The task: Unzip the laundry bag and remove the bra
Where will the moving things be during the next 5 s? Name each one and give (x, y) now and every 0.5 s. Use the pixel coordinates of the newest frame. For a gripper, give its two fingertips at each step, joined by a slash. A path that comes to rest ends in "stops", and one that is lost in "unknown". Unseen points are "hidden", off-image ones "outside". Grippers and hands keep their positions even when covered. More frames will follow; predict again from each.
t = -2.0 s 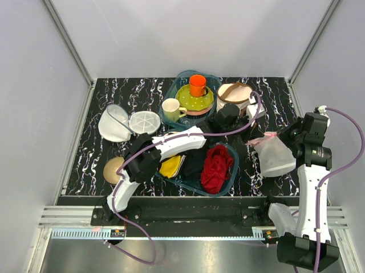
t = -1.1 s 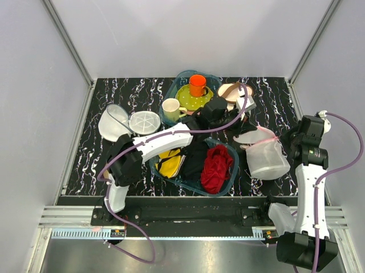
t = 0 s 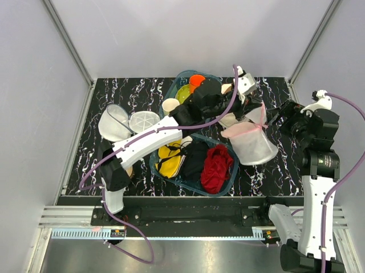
white mesh laundry bag with pink trim: (252, 140) (250, 140) (254, 134) (252, 137) (252, 134) (250, 132) (248, 130) (247, 129) (243, 130) (253, 132) (261, 140)
pale pink bra: (240, 131) (236, 133) (238, 126) (235, 129) (231, 132) (226, 132) (222, 128) (223, 126) (215, 114) (202, 103) (195, 154)
robot's left gripper: (262, 103)/(262, 103) (262, 99)/(262, 99) (262, 97)/(262, 97) (261, 97)/(261, 97) (233, 61)/(251, 74) (197, 100)/(214, 106) (204, 128)/(216, 126) (220, 135)/(220, 135) (208, 112)/(208, 112) (187, 102)/(187, 102) (186, 157)/(186, 157)
robot's right gripper: (267, 112)/(284, 119) (260, 117)/(280, 119) (257, 117)/(276, 119) (260, 115)/(260, 115) (252, 114)/(252, 114) (250, 113)/(250, 113) (250, 110)/(250, 110) (250, 109)/(250, 109) (251, 114)/(251, 114) (261, 116)/(261, 116) (268, 119)/(268, 119)

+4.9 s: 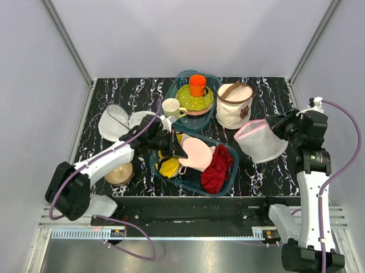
white mesh laundry bag with pink trim: (261, 140) (259, 139) (254, 136) (246, 132) (246, 131) (254, 132) (255, 132) (238, 133) (233, 135) (229, 140) (248, 144)
pale pink bra: (196, 154) (192, 152) stops
burgundy bra: hidden hidden hidden (240, 133) (241, 133) (248, 133) (249, 135) (234, 129) (224, 122) (206, 91) (170, 115)
robot's left gripper: (187, 156)/(187, 156) (175, 153)/(176, 153) (173, 118)/(188, 120) (209, 118)/(216, 117) (231, 129)/(236, 130) (235, 148)/(243, 149) (246, 150)/(246, 150) (232, 121)/(232, 121) (209, 89)/(209, 89) (180, 37)/(180, 37) (182, 43)/(182, 43)
robot's right gripper: (268, 119)/(268, 119) (268, 119)/(268, 119) (264, 117)/(264, 117) (252, 112)/(252, 112) (250, 111)/(250, 111) (250, 112)/(250, 112) (249, 112)/(249, 112) (249, 112)/(249, 112) (249, 114)/(249, 114) (252, 119)/(252, 119) (270, 124)/(270, 124)

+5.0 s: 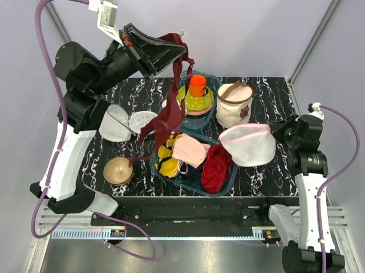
white mesh laundry bag with pink trim: (249, 144) (250, 144) (252, 143) (253, 143) (253, 143) (253, 143) (259, 142) (266, 141) (277, 141) (278, 141) (274, 140)
burgundy bra: (169, 114) (166, 116) (163, 117) (162, 122) (180, 127) (195, 131) (196, 137) (197, 144) (209, 151) (213, 156) (214, 159)
robot's left gripper: (183, 44)/(183, 44) (193, 74)/(193, 74) (195, 78)/(195, 78) (179, 67)/(179, 67) (201, 85)/(201, 85) (199, 97)/(199, 97) (199, 100)/(199, 100) (205, 109)/(205, 109) (215, 119)/(215, 119) (209, 142)/(209, 142) (202, 145)/(202, 145)
robot's right gripper: (271, 125)/(271, 125) (281, 128)/(281, 128) (281, 128)/(281, 128) (280, 128)/(280, 128) (281, 128)/(281, 128) (280, 128)/(280, 128) (279, 128)/(279, 128) (286, 125)/(286, 125) (293, 122)/(293, 122) stops

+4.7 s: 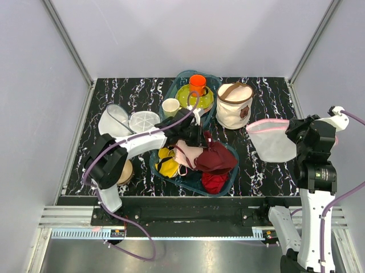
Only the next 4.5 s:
white mesh laundry bag with pink trim: (275, 139) (272, 140) (272, 141) (273, 142) (272, 138) (269, 132) (267, 125) (272, 127) (276, 130) (277, 130)
burgundy bra: (214, 158) (214, 161) (214, 163) (210, 170) (206, 173) (205, 171) (204, 169) stops
robot's left gripper: (207, 146)/(207, 146) (203, 154)/(203, 154) (193, 143)/(207, 149) (210, 155)/(220, 160) (209, 141)/(222, 149) (172, 140)/(184, 143) (179, 143)/(190, 146) (168, 127)/(184, 133) (152, 129)/(171, 134) (128, 129)/(150, 132)
robot's right gripper: (293, 121)/(293, 121) (291, 122)/(291, 122) (288, 123)/(288, 123) (289, 123)/(289, 123) (290, 118)/(290, 118) (284, 110)/(284, 110) (284, 107)/(284, 107) (297, 104)/(297, 104) (290, 100)/(305, 116) (276, 119)/(291, 134)

